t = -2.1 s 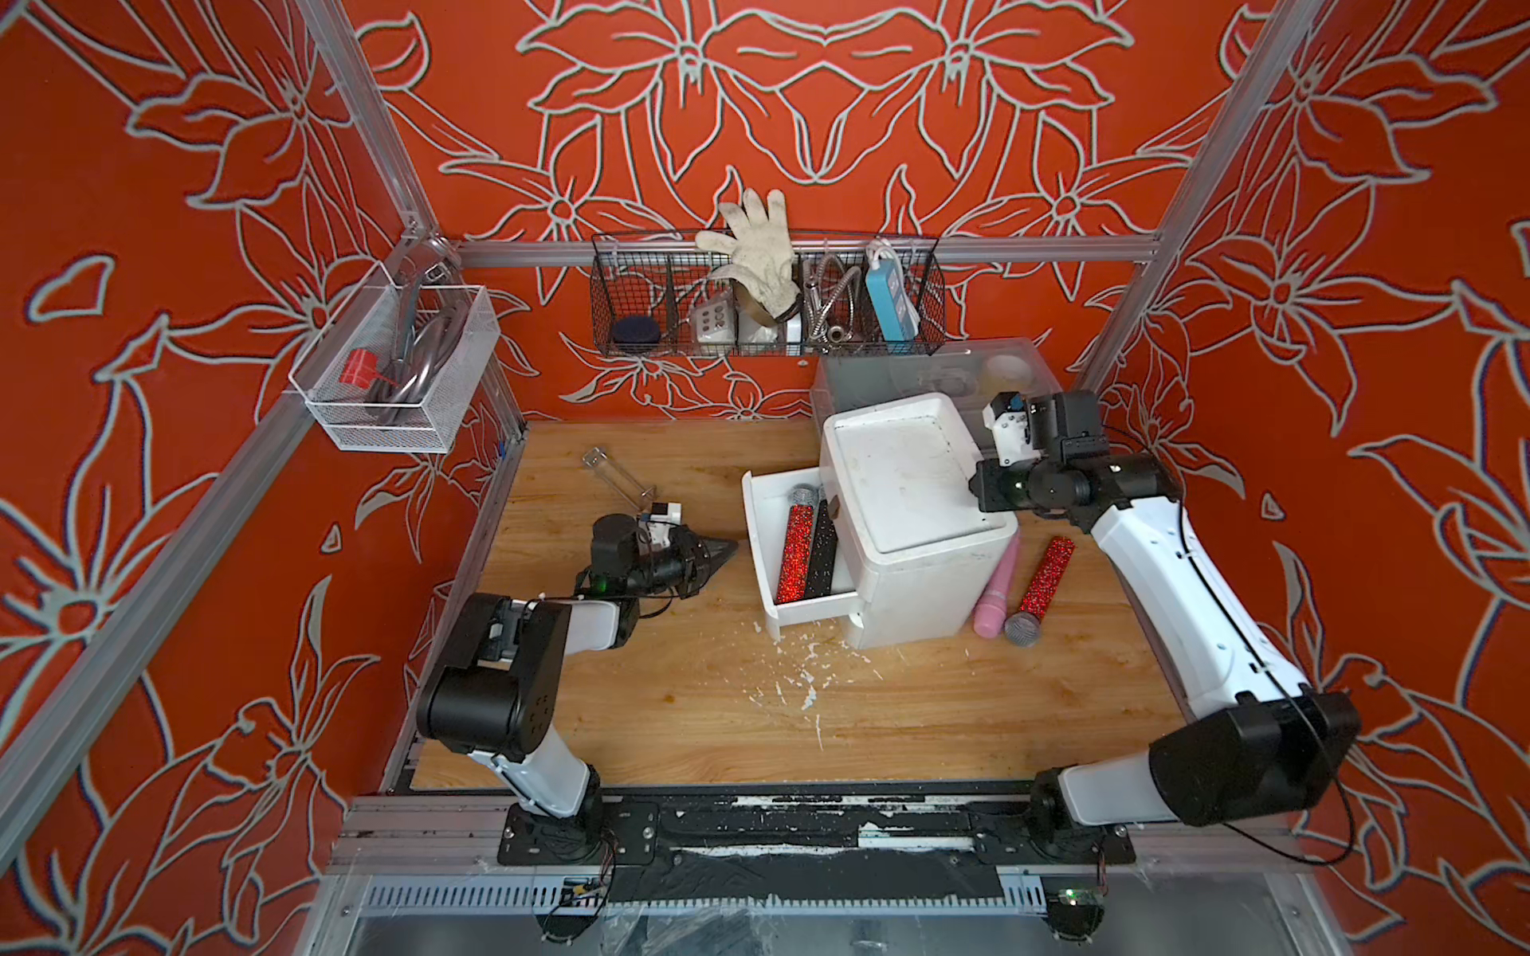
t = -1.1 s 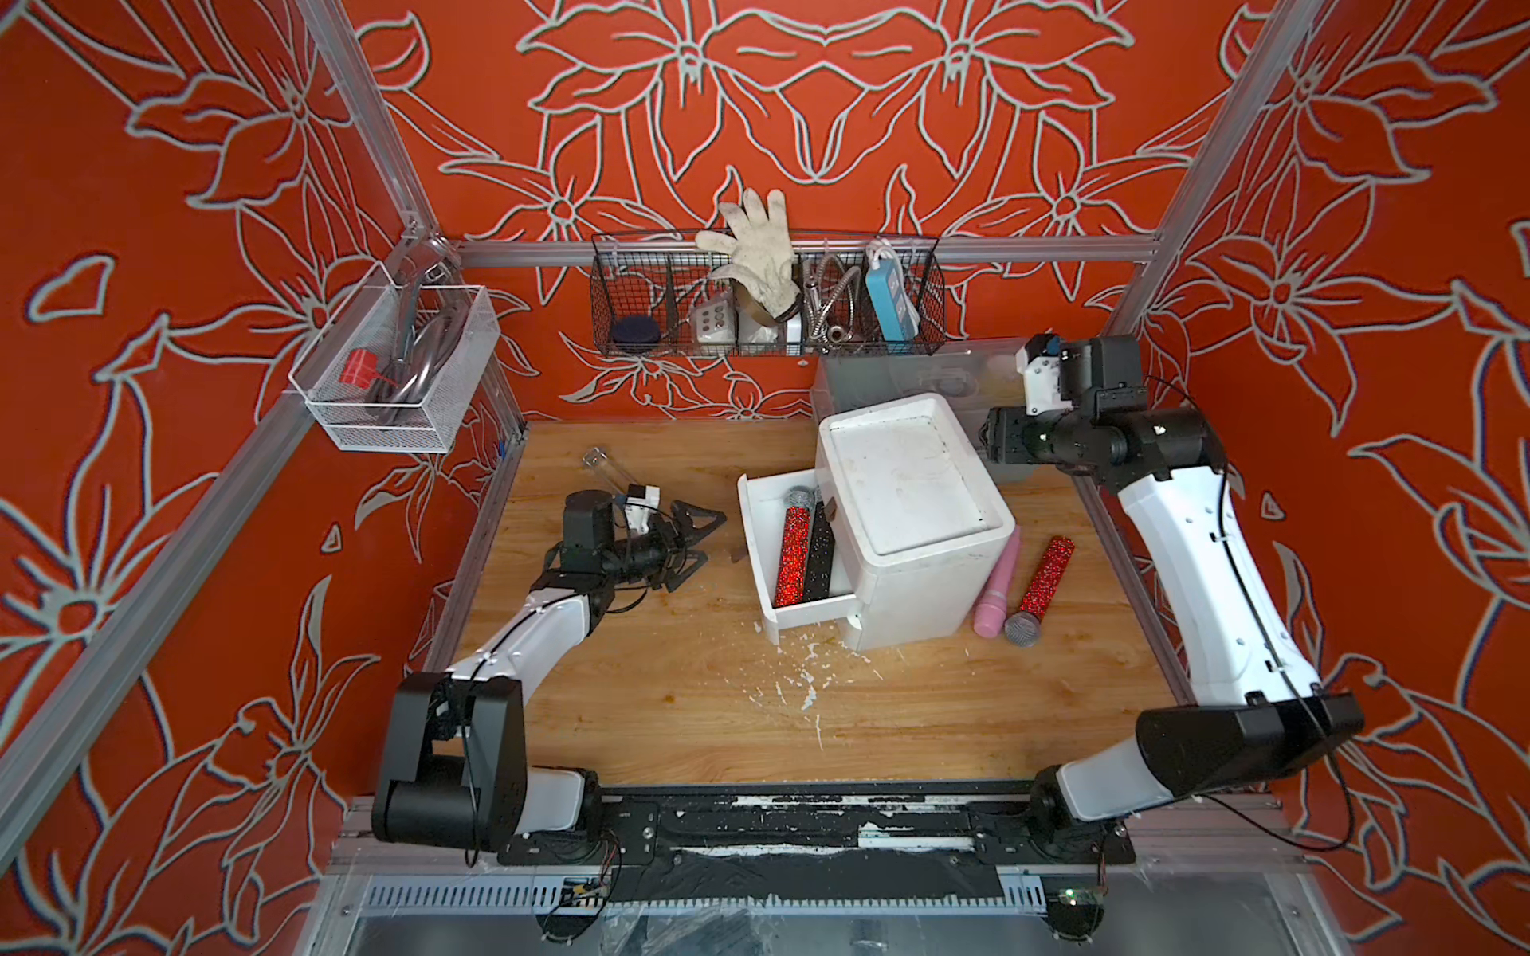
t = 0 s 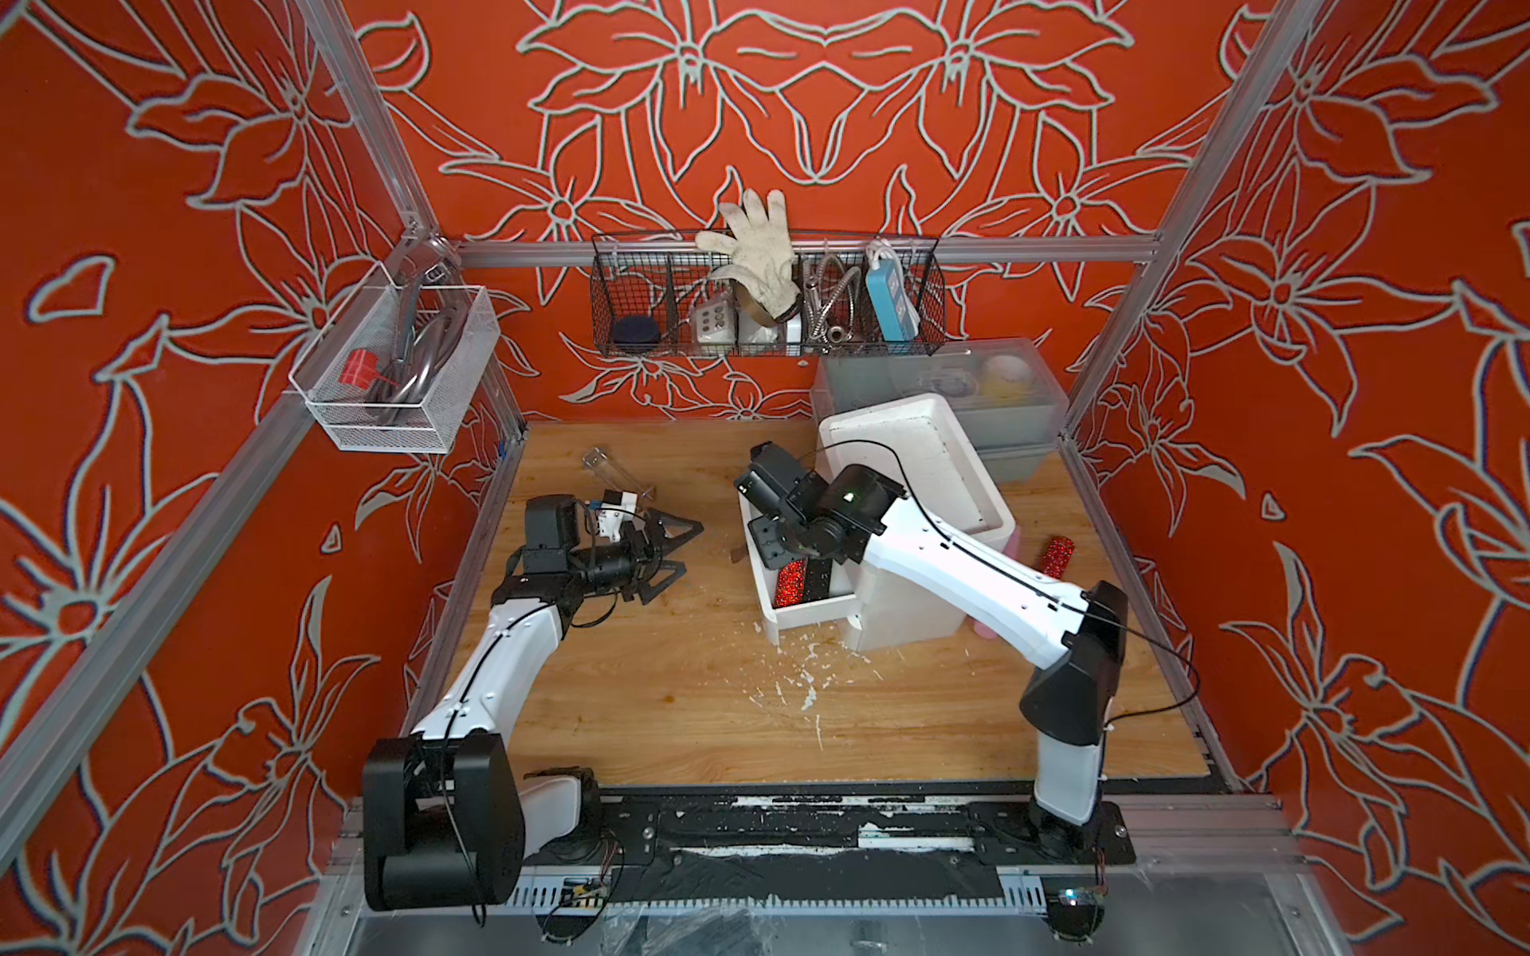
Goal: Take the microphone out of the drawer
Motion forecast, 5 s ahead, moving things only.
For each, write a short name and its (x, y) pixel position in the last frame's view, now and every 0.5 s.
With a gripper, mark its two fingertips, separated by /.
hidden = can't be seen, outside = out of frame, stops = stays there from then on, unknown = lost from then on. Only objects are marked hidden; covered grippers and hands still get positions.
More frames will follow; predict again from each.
red glitter microphone: (794, 547) (794, 547) (794, 547) (792, 547) (783, 536) (789, 507) (886, 454) (1015, 450) (1047, 539) (1074, 619) (1064, 631)
robot's left gripper: (685, 567)/(700, 528) (685, 558)/(701, 520) (685, 558)/(701, 520) (685, 557)/(701, 520) (685, 560)/(701, 523) (685, 560)/(701, 523) (685, 561)/(701, 523) (711, 569)/(731, 534) stops
robot's right gripper: (766, 539)/(803, 524) (771, 538)/(807, 529) (776, 544)/(809, 538) (779, 545)/(803, 542) (769, 525)/(793, 521) (766, 481)/(790, 476) (841, 409)/(868, 406) (1046, 424)/(1078, 430) (1124, 546)/(1149, 563) (1073, 606)/(1092, 624) (1061, 617)/(1080, 634)

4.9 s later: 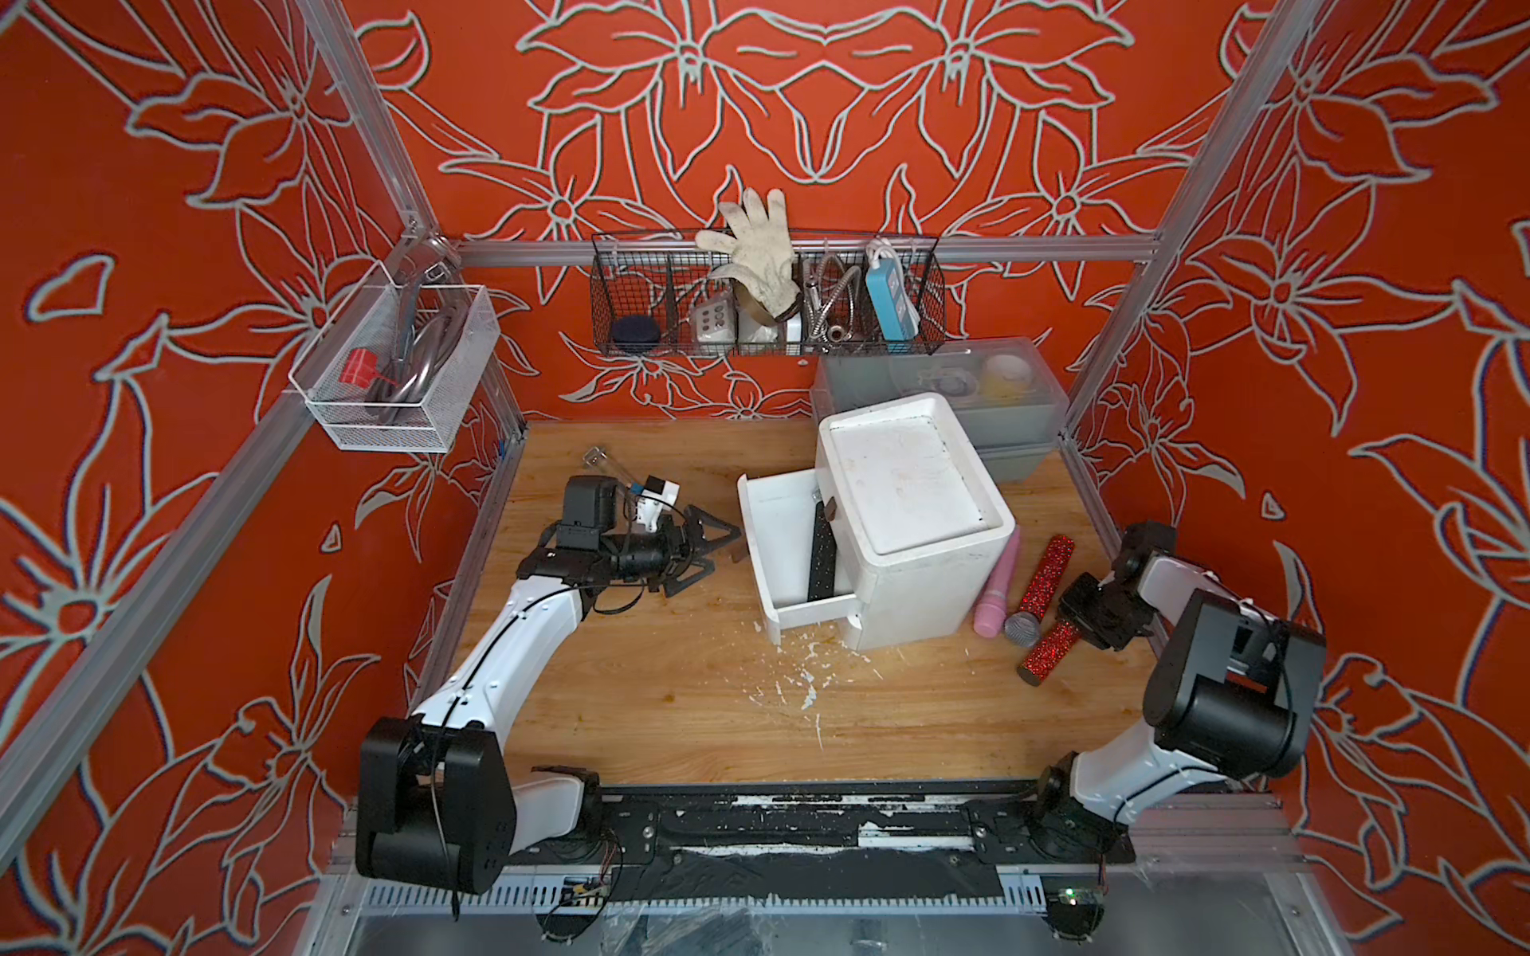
robot's left gripper: (714, 567)/(738, 534) (713, 570)/(737, 536) (708, 559)/(736, 529) (734, 531)/(771, 515) (739, 548)/(783, 538) (777, 556)/(823, 565) (794, 563)/(837, 582) (805, 557)/(845, 570) (806, 552)/(836, 562) (801, 557)/(835, 569) (804, 563)/(824, 570)
robot's right gripper: (1061, 618)/(1080, 635) (1058, 600)/(1090, 631) (1066, 567)/(1102, 600) (1002, 449)/(1036, 467) (975, 481)/(1006, 490) (981, 492)/(991, 493) stops

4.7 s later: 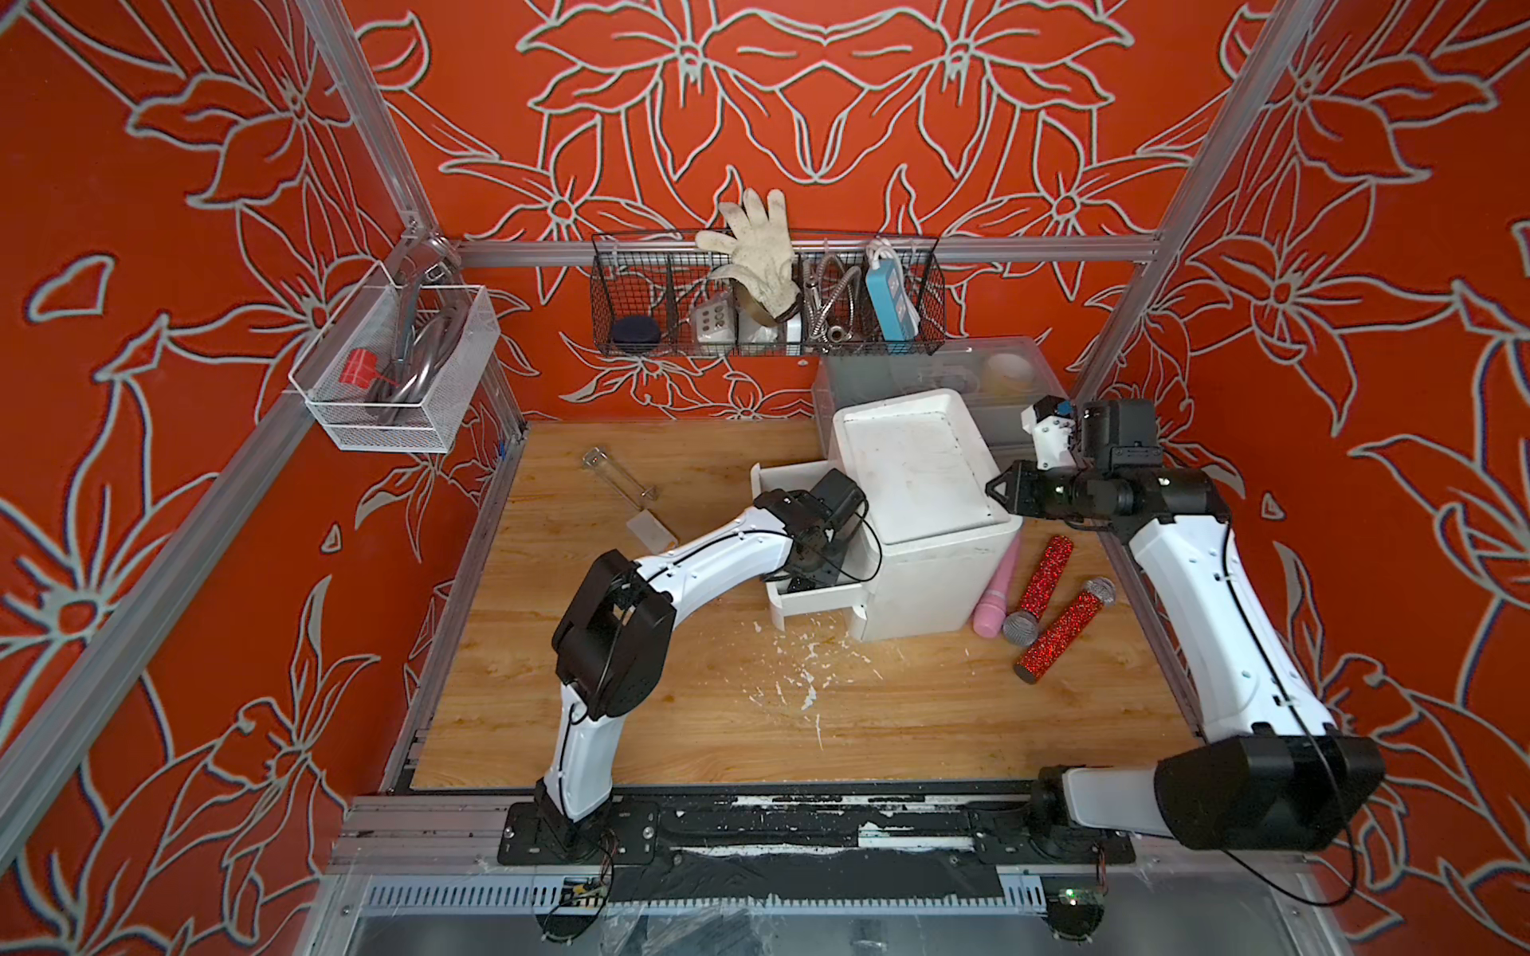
black microphone with silver head: (820, 540) (815, 540) (808, 540) (791, 533) (774, 526) (746, 521) (672, 523) (629, 552) stops
robot's left gripper: (806, 563)/(824, 569) (800, 566)/(820, 574) (793, 557)/(814, 566) (783, 554)/(803, 566) (764, 560)/(784, 573) (728, 527)/(751, 537) (659, 545)/(682, 546) (618, 571)/(639, 566) (613, 591)/(633, 585) (609, 596)/(643, 583) (605, 580)/(652, 560)

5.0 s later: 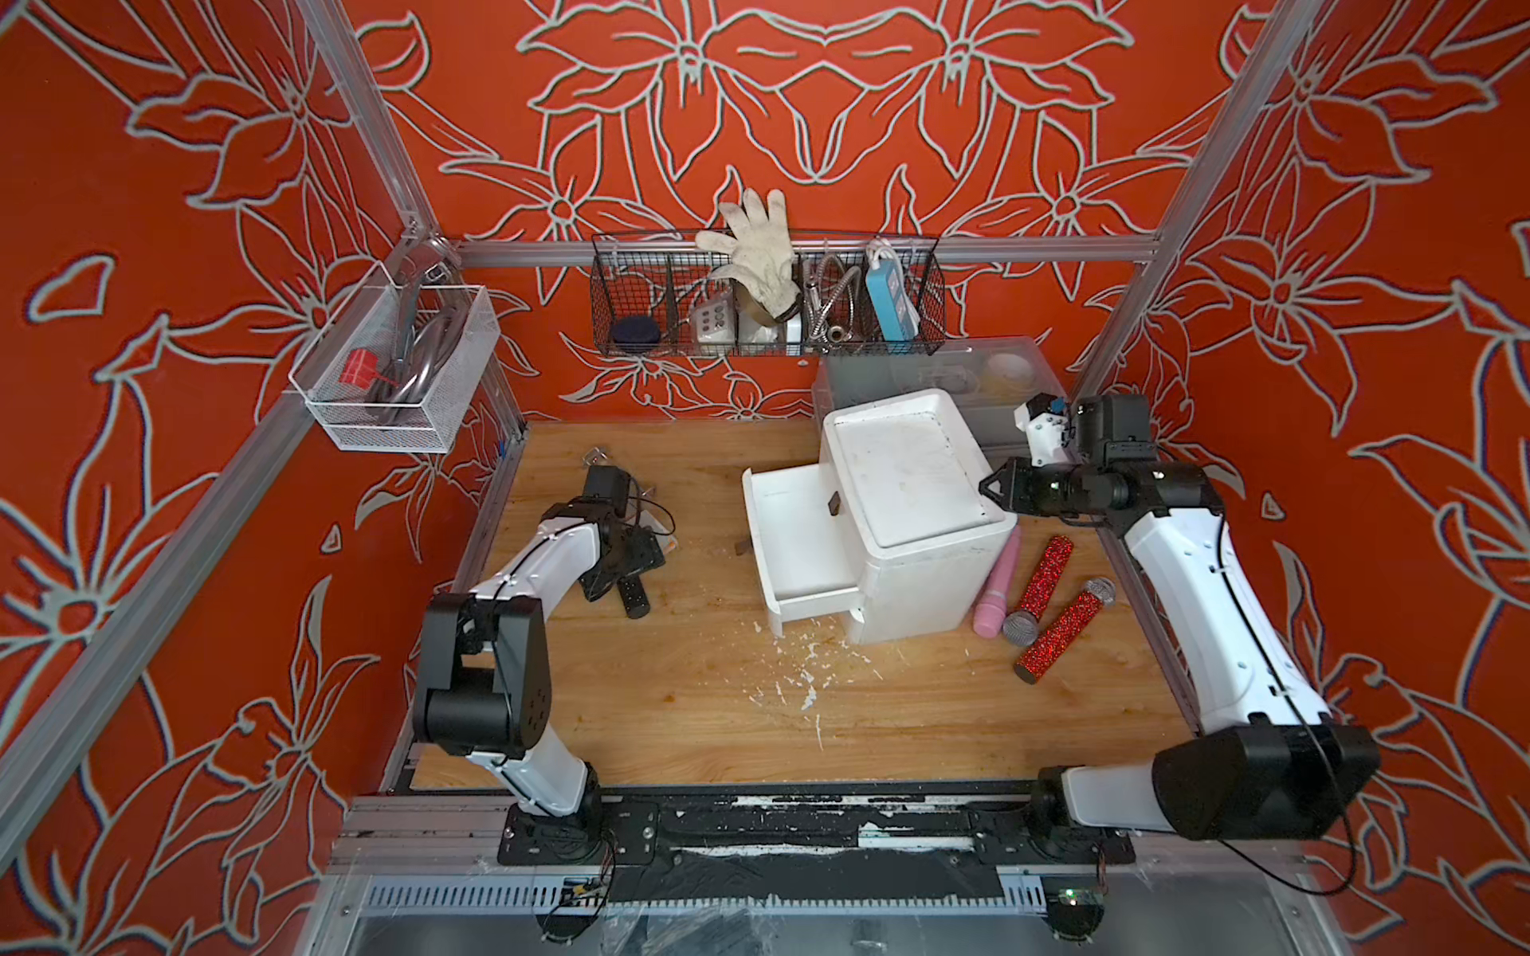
white plastic drawer: (803, 543) (803, 543) (803, 543) (803, 543) (836, 537) (856, 534) (870, 532) (884, 531) stops
robot's left gripper: (605, 580)/(652, 560) (664, 567)/(692, 543) (713, 560)/(714, 558) (746, 555)/(747, 554) (784, 536)/(785, 535) (833, 528)/(835, 527) (814, 550)/(825, 537) (801, 569)/(810, 550) (805, 568)/(809, 550) (820, 566)/(823, 549) (824, 559)/(825, 547)

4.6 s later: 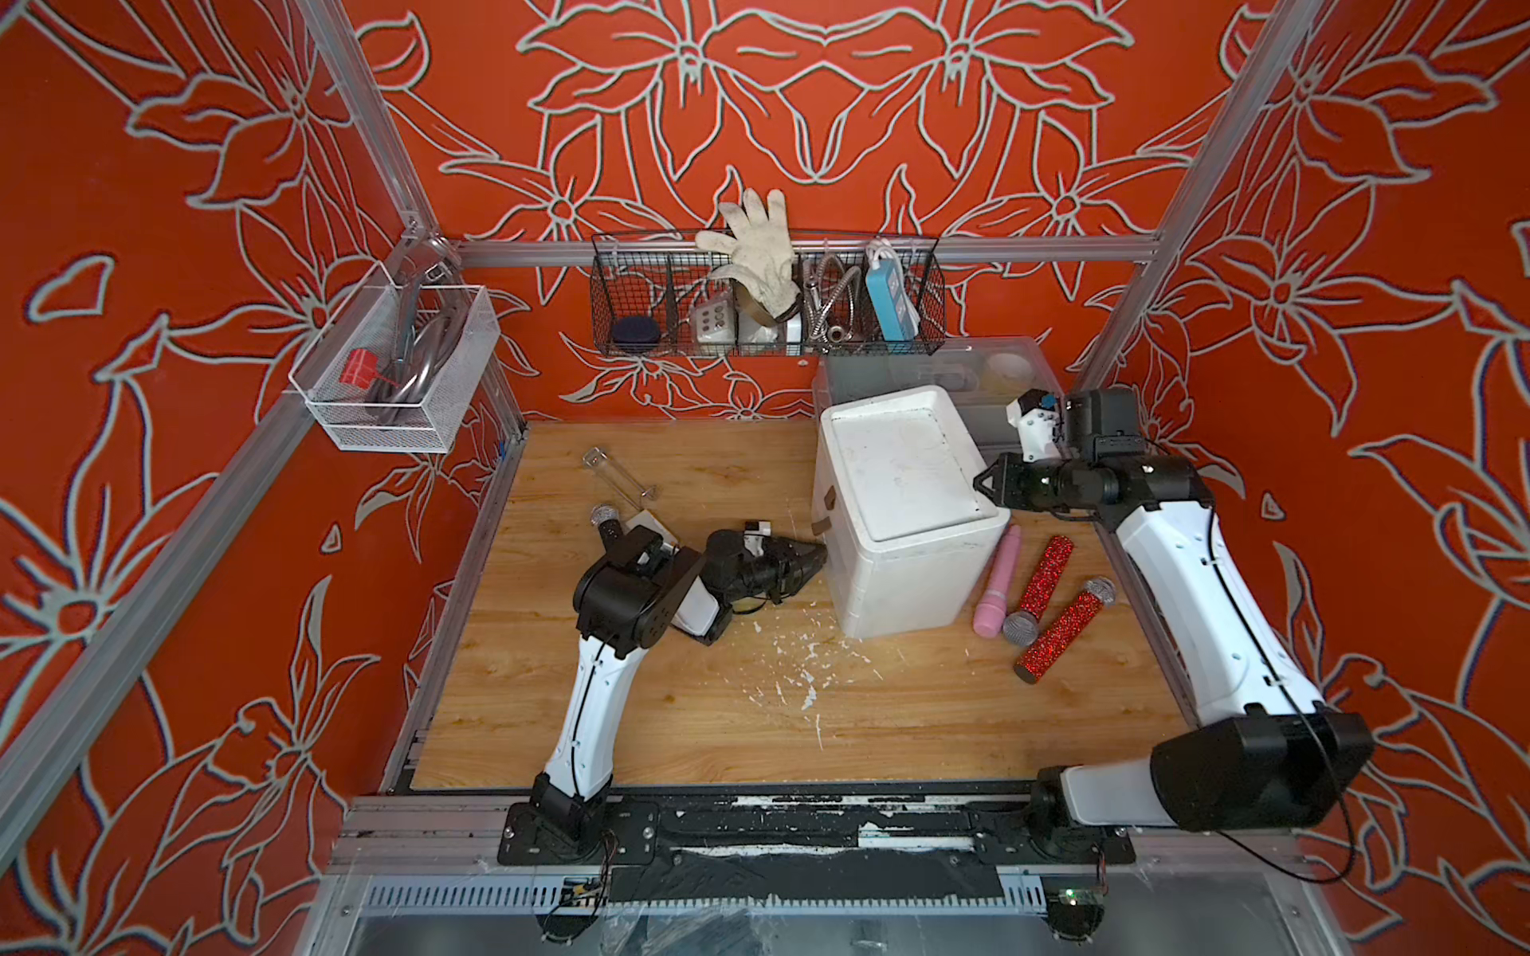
white plastic drawer: (877, 550) (871, 551) (865, 551) (855, 553) (828, 556) (812, 559) stops
robot's left gripper: (822, 565)/(824, 549) (824, 555)/(825, 548) (823, 553)/(823, 551) (797, 553)/(797, 551) (763, 554)/(764, 552) (735, 559)/(736, 558) (725, 573)/(728, 549) (712, 537)/(730, 513) (758, 551)/(792, 545) (775, 560)/(807, 566) (779, 560)/(805, 567)

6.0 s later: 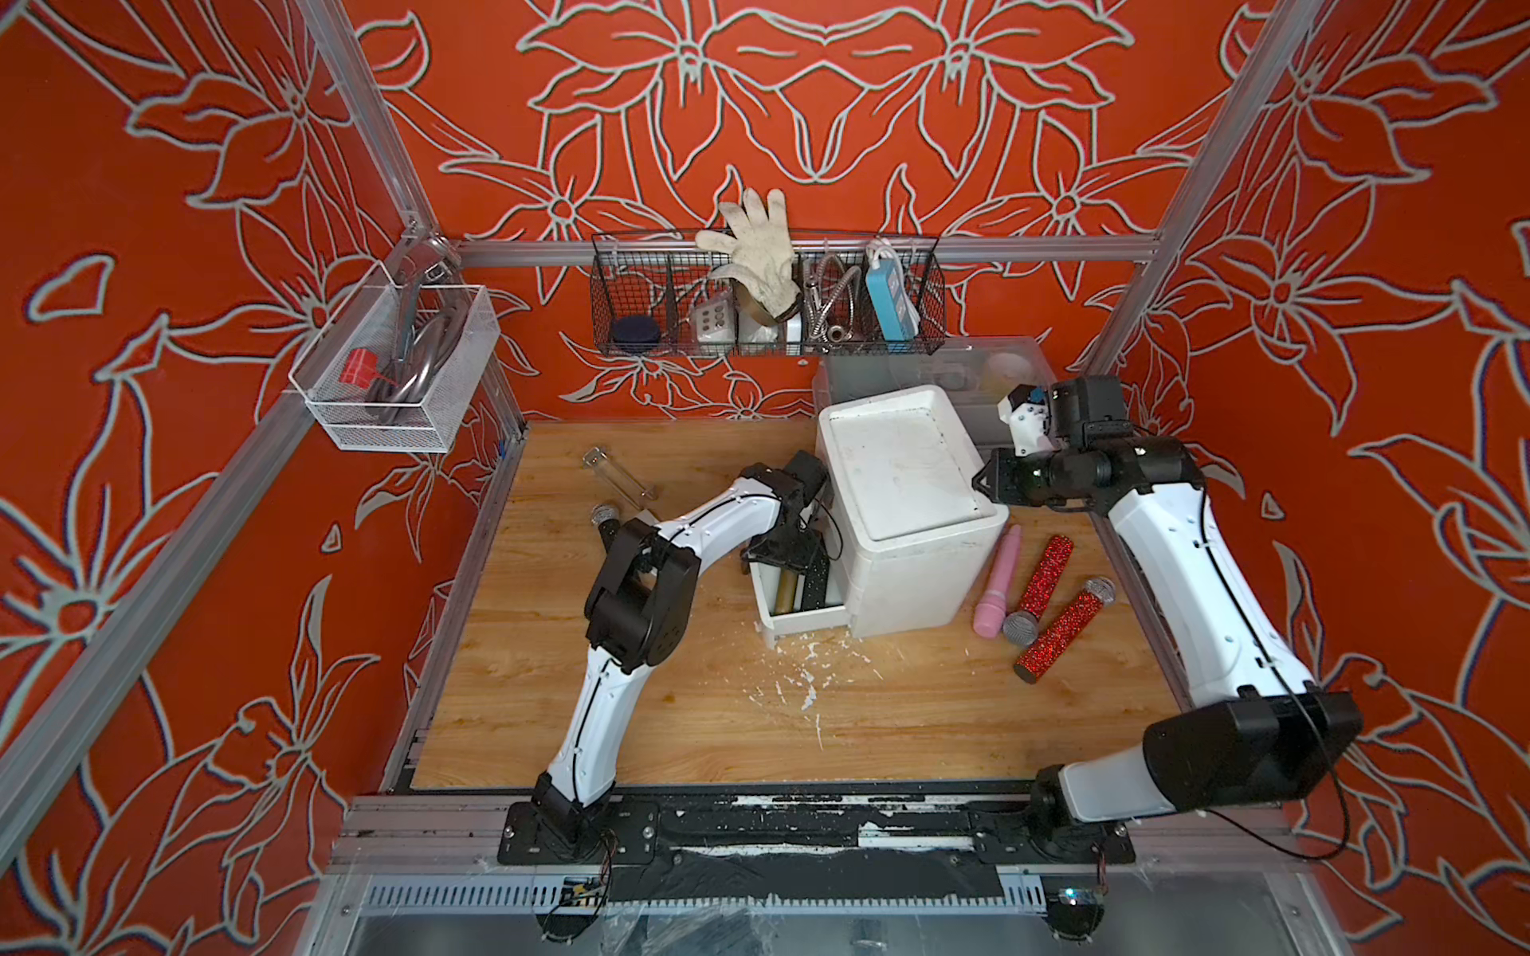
gold microphone: (794, 554) (793, 553) (792, 552) (791, 554) (789, 556) (787, 557) (774, 562) (753, 562) (732, 563) (710, 564) (712, 571)
robot's left gripper: (780, 563)/(802, 570) (783, 560)/(800, 565) (784, 549)/(801, 552) (783, 553)/(801, 556) (783, 556)/(800, 559) (779, 555)/(797, 558) (767, 562)/(786, 565) (731, 532)/(750, 533) (700, 543)/(718, 541) (701, 562)/(718, 560) (697, 567)/(723, 565)

